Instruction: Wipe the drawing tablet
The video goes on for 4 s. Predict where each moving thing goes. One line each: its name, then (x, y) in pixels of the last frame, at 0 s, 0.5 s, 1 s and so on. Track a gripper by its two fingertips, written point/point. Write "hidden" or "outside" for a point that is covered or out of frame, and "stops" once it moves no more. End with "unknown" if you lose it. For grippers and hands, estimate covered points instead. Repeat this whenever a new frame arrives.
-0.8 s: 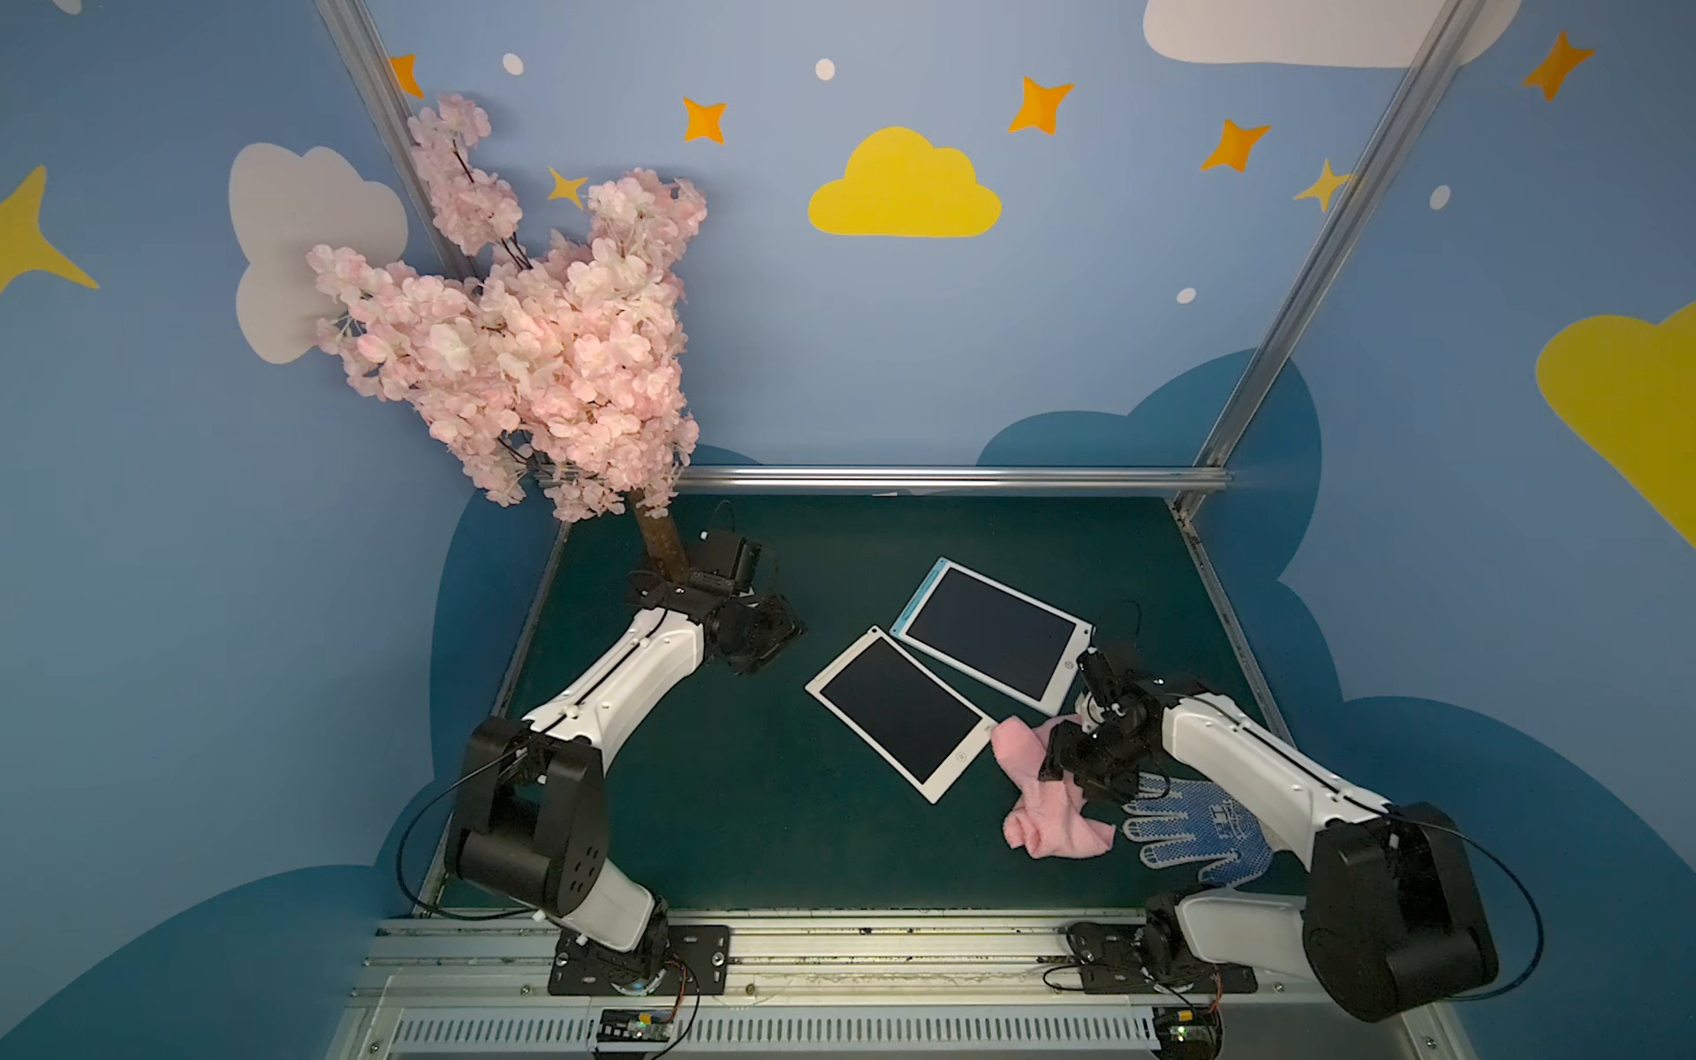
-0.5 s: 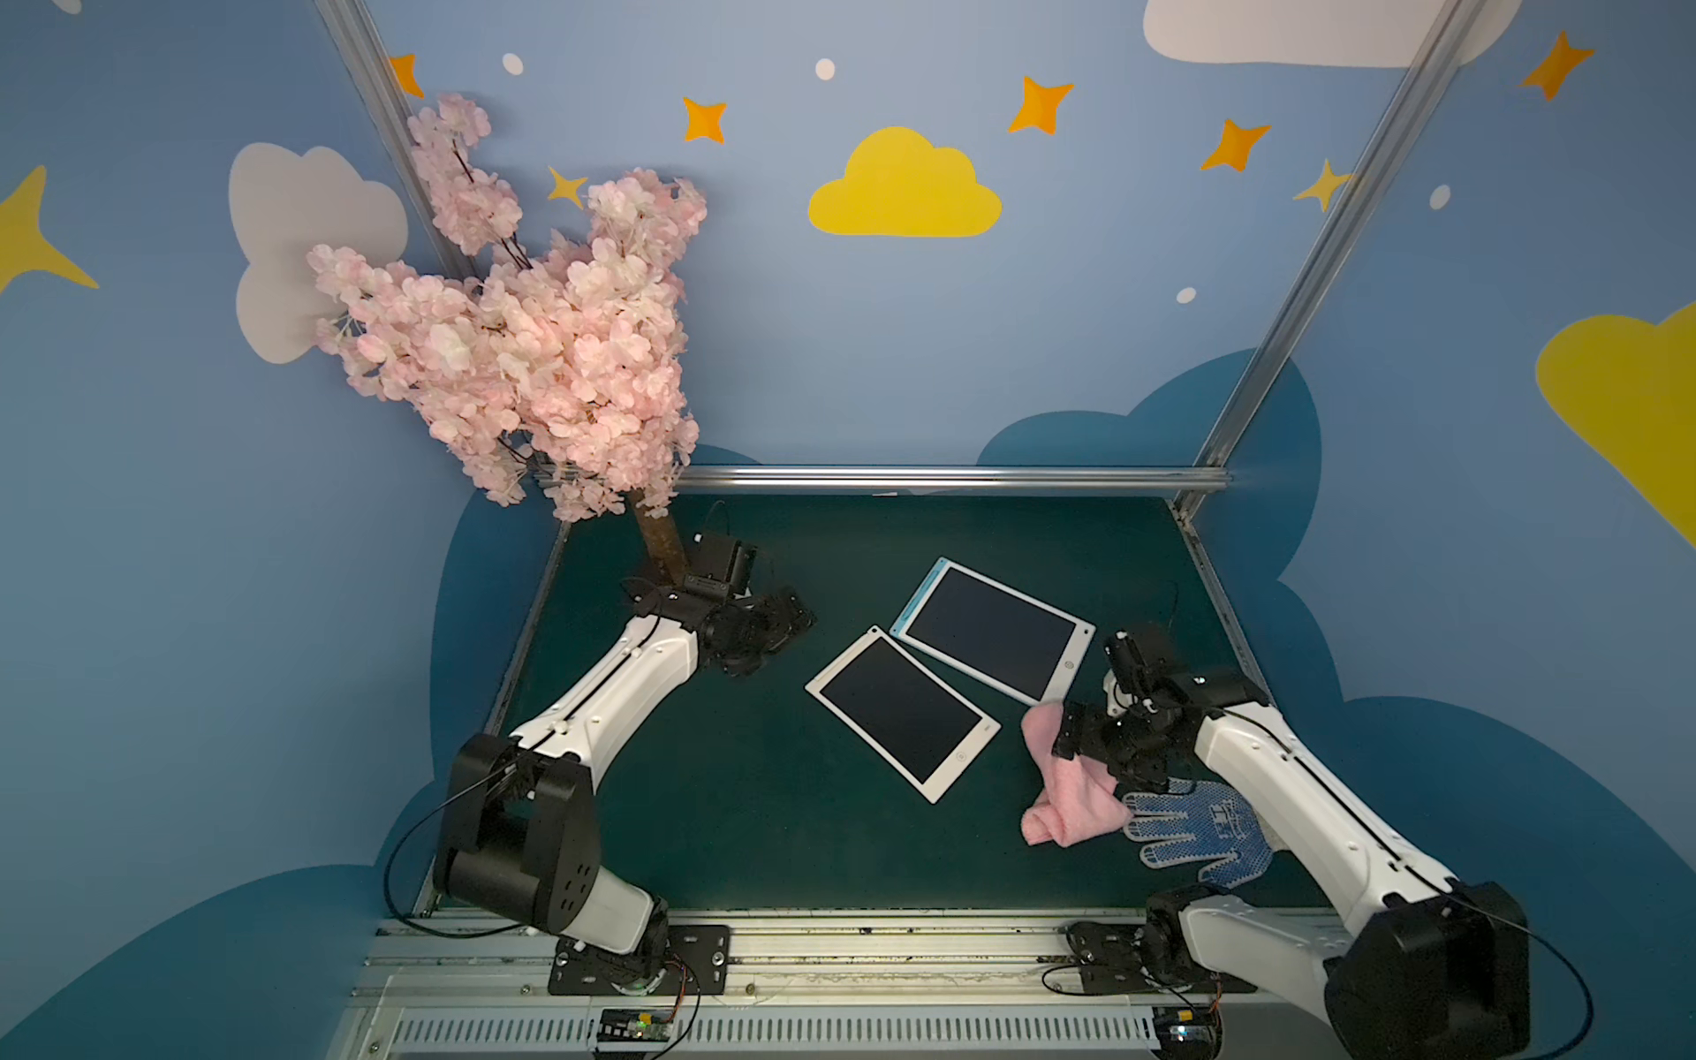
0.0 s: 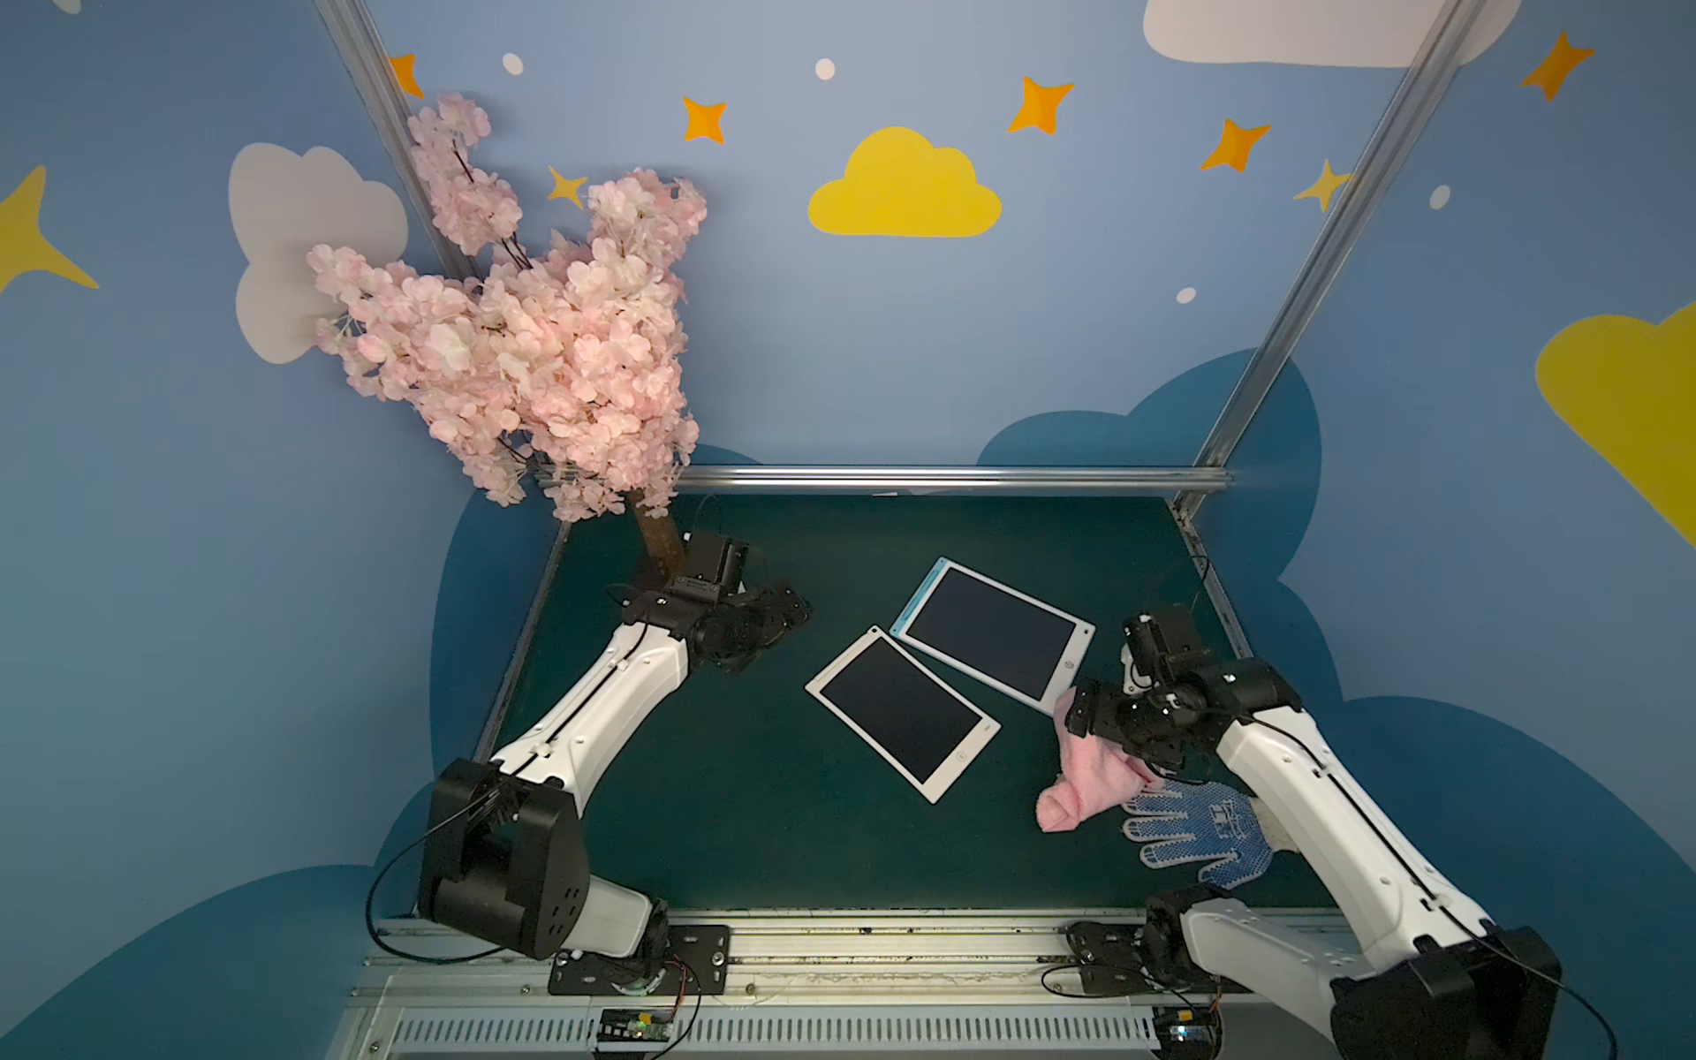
pink cloth: (1094, 763) (1060, 761) stops
left gripper: (808, 612)/(792, 586) (824, 607)/(806, 580) (845, 607)/(824, 578) (823, 607)/(803, 578) (775, 613)/(742, 588) (729, 635)/(642, 628) (704, 638)/(598, 640) (709, 661)/(601, 664) (712, 666)/(606, 666)
right gripper: (1068, 726)/(1078, 692) (1034, 697)/(1057, 662) (1081, 678)/(1095, 649) (1109, 666)/(1122, 633) (1117, 664)/(1146, 632) (1101, 680)/(1181, 677) (1094, 688)/(1193, 696) stops

